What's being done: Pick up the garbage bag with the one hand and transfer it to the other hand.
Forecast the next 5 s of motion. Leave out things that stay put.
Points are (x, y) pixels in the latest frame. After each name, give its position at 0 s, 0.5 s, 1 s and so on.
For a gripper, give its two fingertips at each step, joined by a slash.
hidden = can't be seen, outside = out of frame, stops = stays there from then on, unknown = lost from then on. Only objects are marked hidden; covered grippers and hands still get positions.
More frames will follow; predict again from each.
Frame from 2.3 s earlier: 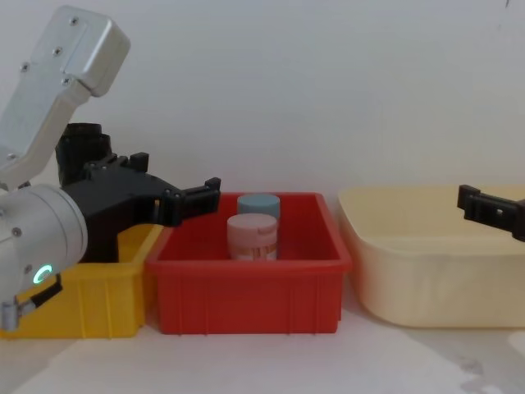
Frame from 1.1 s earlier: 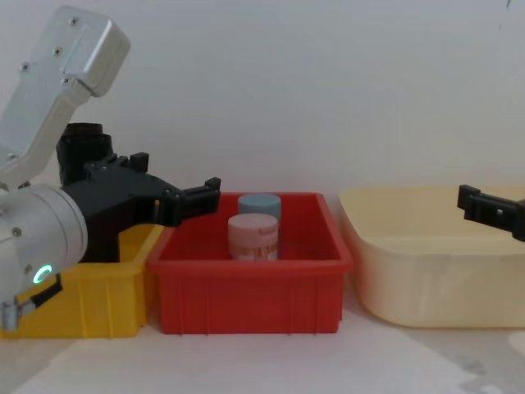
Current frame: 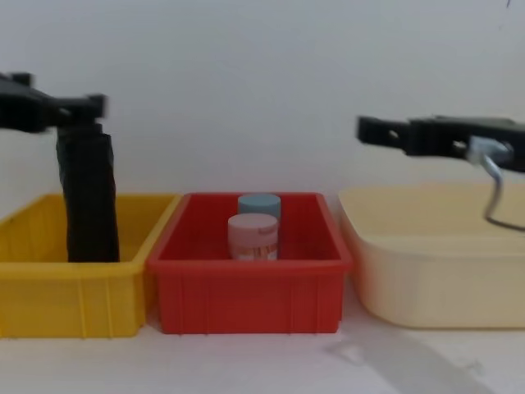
left gripper: (102, 108)/(28, 85) outside outside (50, 121)/(0, 115) (71, 147)/(29, 137) (99, 176)/(62, 162) (138, 193)/(87, 176) (132, 201)/(82, 181) (109, 206)/(67, 182) (83, 209)/(52, 183) (84, 211)/(59, 184)
right gripper: (360, 130)/(418, 130) (270, 108)/(304, 109) (231, 135)/(259, 134) (213, 150)/(241, 147) (213, 163)/(240, 159) (216, 178)/(243, 172) (219, 196)/(246, 189) (219, 213)/(246, 204) (222, 226)/(249, 215) (231, 233)/(258, 222) (233, 241)/(259, 229)

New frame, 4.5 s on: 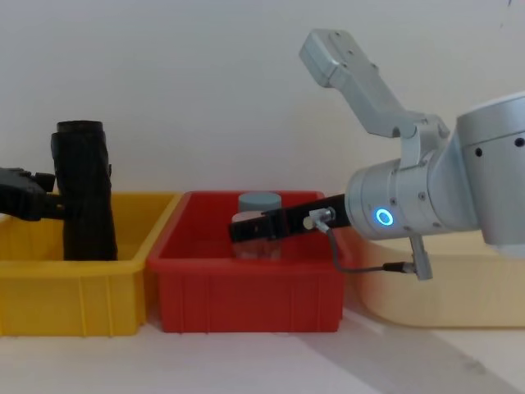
black garbage bag roll: (82, 213) (85, 213) (85, 213) (88, 213) (90, 213) (92, 213) (92, 213) (92, 206) (95, 153) (135, 62) (211, 9)
pink-lidded toothpick jar: (257, 254) (258, 254) (258, 254) (259, 253) (261, 253) (262, 252) (262, 252) (261, 247) (263, 203) (309, 121) (401, 74)
left gripper: (83, 209)/(52, 183) (84, 211)/(59, 184) (97, 206)/(66, 182) (107, 201)/(79, 183) (118, 196)/(93, 183) (129, 191)/(107, 183) (126, 190)/(109, 184) (125, 184)/(110, 178) (128, 132)/(112, 126) (163, 34)/(147, 30) outside
right gripper: (231, 233)/(258, 222) (233, 241)/(259, 229) (231, 245)/(257, 231) (231, 242)/(255, 231) (232, 240)/(253, 230) (232, 238)/(251, 230) (232, 238)/(251, 230) (231, 233)/(250, 225) (234, 188)/(252, 182) (281, 108)/(300, 103) (371, 63)/(392, 60)

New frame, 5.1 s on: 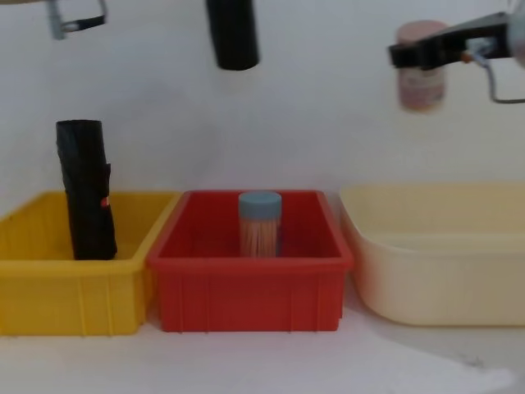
black garbage bag roll: (227, 0) (320, 0) (356, 0) (379, 0) (382, 0) (383, 0) (383, 0) (385, 0) (391, 0) (397, 0) (425, 48)
pink-lidded toothpick jar: (422, 67) (498, 97) (505, 165) (495, 242) stops
right gripper: (391, 56)/(413, 53) (469, 87)/(492, 83) (476, 92)/(509, 87) (464, 91)/(510, 85) (399, 52)/(444, 48) (371, 33)/(411, 30) (356, 26)/(389, 24) (351, 24)/(378, 23) (360, 25)/(385, 24) (369, 27)/(392, 26) outside

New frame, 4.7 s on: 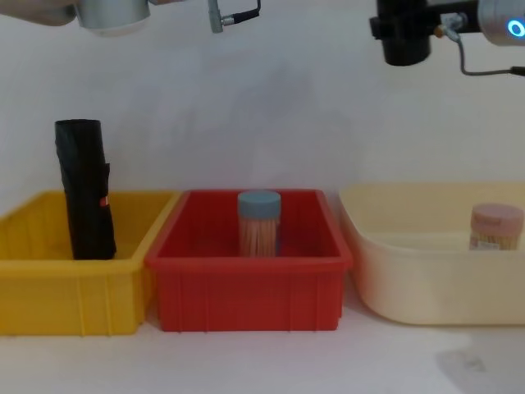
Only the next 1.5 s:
black garbage bag roll: (399, 0) (441, 81) (483, 161) (523, 242)

